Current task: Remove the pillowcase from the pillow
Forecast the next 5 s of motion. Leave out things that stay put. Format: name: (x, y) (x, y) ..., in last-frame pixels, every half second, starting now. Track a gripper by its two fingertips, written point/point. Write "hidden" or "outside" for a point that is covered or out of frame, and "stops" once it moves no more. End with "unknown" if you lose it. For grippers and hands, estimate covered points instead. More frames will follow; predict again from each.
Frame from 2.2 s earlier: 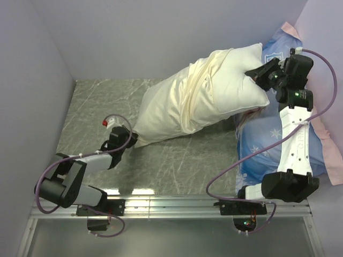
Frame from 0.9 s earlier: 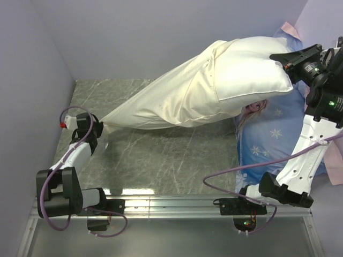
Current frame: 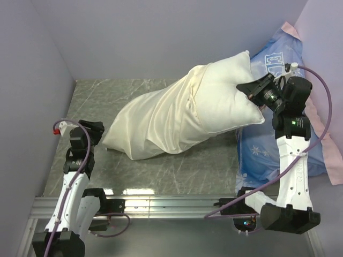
white pillow: (185, 109) (175, 111) (170, 111) (169, 111) (169, 110) (173, 108) (173, 107) (173, 107) (163, 109) (131, 135) (123, 134)
cream satin pillowcase: (156, 117) (145, 117) (142, 117) (143, 116) (143, 116) (144, 116) (144, 116) (144, 115) (136, 115) (114, 124) (105, 117)
robot's left gripper: (95, 132)/(100, 123) (123, 106)/(132, 100) (140, 83)/(151, 83) (155, 84)/(162, 85) (153, 82)/(153, 82) (140, 81)/(148, 81) (152, 82)/(159, 86) (158, 86)/(158, 86) (148, 83)/(155, 86) (145, 96)/(156, 95) (146, 140)/(160, 138)
robot's right gripper: (238, 86)/(239, 87) (224, 91)/(225, 91) (223, 92)/(224, 93) (223, 92)/(224, 92) (222, 90)/(224, 91) (225, 87)/(226, 88) (224, 85)/(225, 85) (223, 84)/(224, 85) (216, 86)/(218, 86) (174, 159)/(176, 159) (160, 164)/(170, 160)

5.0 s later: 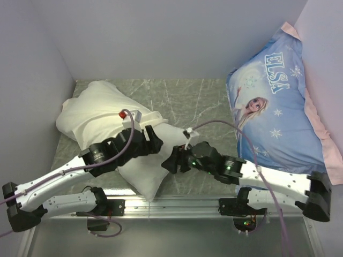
white pillow: (123, 134) (123, 133) (122, 129) (141, 121) (144, 119) (144, 119) (143, 119) (141, 121) (141, 122) (141, 122) (146, 124)
cream satin pillowcase: (105, 117) (106, 119) (110, 112) (141, 102) (143, 99) (143, 99) (143, 100) (144, 103) (144, 104) (144, 104) (150, 105)
robot's left gripper: (147, 143)/(162, 141) (153, 157)/(172, 161) (135, 156)/(147, 151) (130, 149)/(145, 145) (137, 153)/(152, 148) (139, 162)/(155, 153) (148, 159)/(148, 159) (142, 162)/(142, 162) (141, 163)/(141, 163) (141, 163)/(141, 163) (135, 162)/(135, 162)
robot's right gripper: (162, 164)/(173, 160) (188, 132)/(199, 136) (172, 146)/(172, 146) (161, 165)/(165, 164) (169, 145)/(179, 144) (173, 126)/(184, 126) (161, 116)/(171, 116) (165, 113)/(175, 115) (168, 111)/(173, 116) (170, 113)/(170, 113) (183, 108)/(183, 108)

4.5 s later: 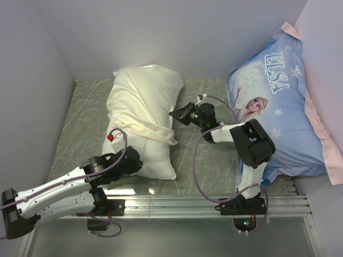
white pillow: (141, 122) (146, 124) (148, 121) (152, 123) (153, 123) (153, 124) (150, 124) (151, 124) (147, 123) (147, 119) (146, 113)
cream satin pillowcase: (144, 104) (151, 105) (153, 100) (163, 97) (168, 97) (168, 96) (164, 96) (162, 96) (167, 95) (180, 88) (187, 82)
robot's left gripper: (141, 163)/(141, 163) (135, 163)/(135, 163) (129, 161)/(129, 161) (125, 159)/(125, 159) (125, 156)/(125, 156) (118, 143)/(130, 137) (138, 133)/(158, 134) (150, 136)/(150, 136) (133, 136)/(133, 136) (118, 127)/(118, 127) (106, 119)/(106, 119)
robot's right gripper: (170, 113)/(170, 113) (183, 107)/(183, 107) (184, 86)/(184, 86) (197, 80)/(197, 80) (202, 81)/(202, 81) (197, 89)/(197, 89) (184, 95)/(184, 95) (184, 94)/(184, 94) (198, 72)/(198, 72) (206, 62)/(206, 62) (215, 56)/(215, 56)

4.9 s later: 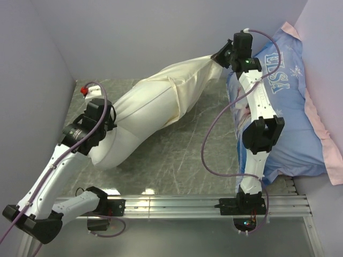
white pillow: (146, 113) (144, 113) (143, 112) (139, 116) (132, 127) (128, 136) (132, 141) (138, 140) (141, 145) stops
cream satin pillowcase: (186, 83) (192, 78) (198, 72) (204, 74) (208, 86) (207, 93) (206, 94) (205, 93) stops
robot's left gripper: (107, 120)/(107, 120) (100, 121)/(100, 121) (96, 121)/(96, 121) (87, 126)/(87, 126) (95, 129)/(95, 129) (111, 141)/(111, 141) (119, 146)/(119, 146) (112, 141)/(130, 140) (112, 118)/(130, 117) (114, 125)/(132, 123) (111, 125)/(129, 123)
robot's right gripper: (214, 57)/(214, 57) (228, 53)/(228, 53) (230, 50)/(230, 50) (245, 45)/(245, 45) (227, 48)/(227, 48) (196, 64)/(196, 64) (183, 91)/(187, 92) (184, 86)/(197, 90) (191, 88)/(205, 92) (214, 118)/(230, 121) (220, 122)/(236, 127)

